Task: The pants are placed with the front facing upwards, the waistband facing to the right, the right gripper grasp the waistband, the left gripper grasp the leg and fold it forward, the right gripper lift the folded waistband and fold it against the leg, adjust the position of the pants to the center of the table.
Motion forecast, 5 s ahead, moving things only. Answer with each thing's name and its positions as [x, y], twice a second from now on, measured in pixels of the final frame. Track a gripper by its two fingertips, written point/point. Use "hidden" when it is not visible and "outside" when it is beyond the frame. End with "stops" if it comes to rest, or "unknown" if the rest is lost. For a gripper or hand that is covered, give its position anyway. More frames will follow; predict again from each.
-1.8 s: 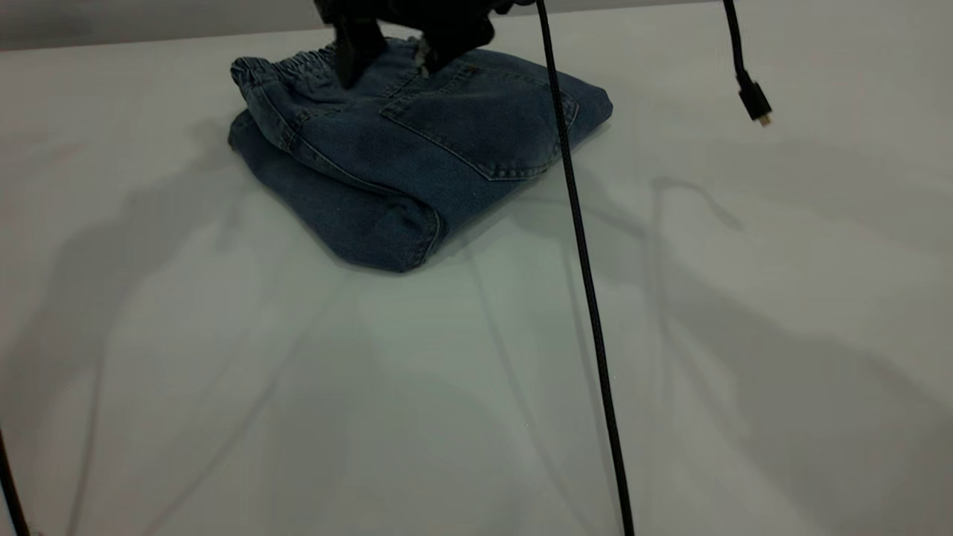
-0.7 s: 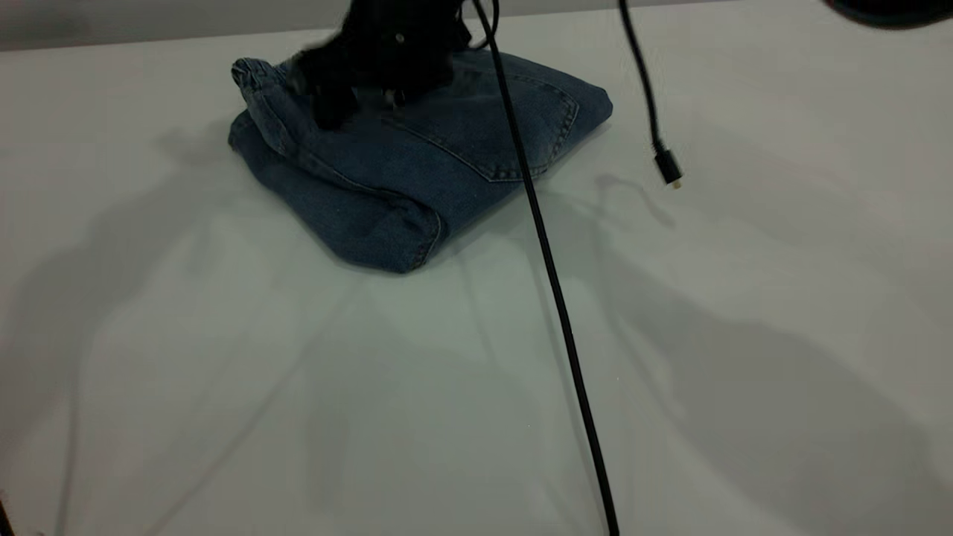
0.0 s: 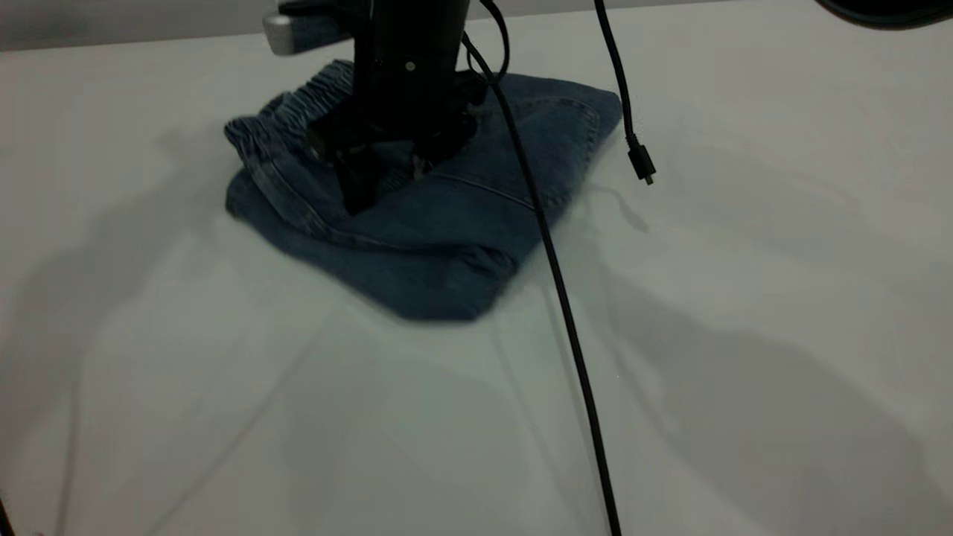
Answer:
folded blue denim pants: [427, 186] [444, 210] [444, 210] [444, 210] [444, 210] [444, 210] [445, 213] [454, 236] [459, 249] stops
black robot gripper: [354, 213]/[415, 180] [378, 235]/[427, 207] outside outside [299, 127]/[366, 150] [287, 156]/[353, 177] [288, 215]/[350, 226] [332, 295]/[393, 293] outside outside outside

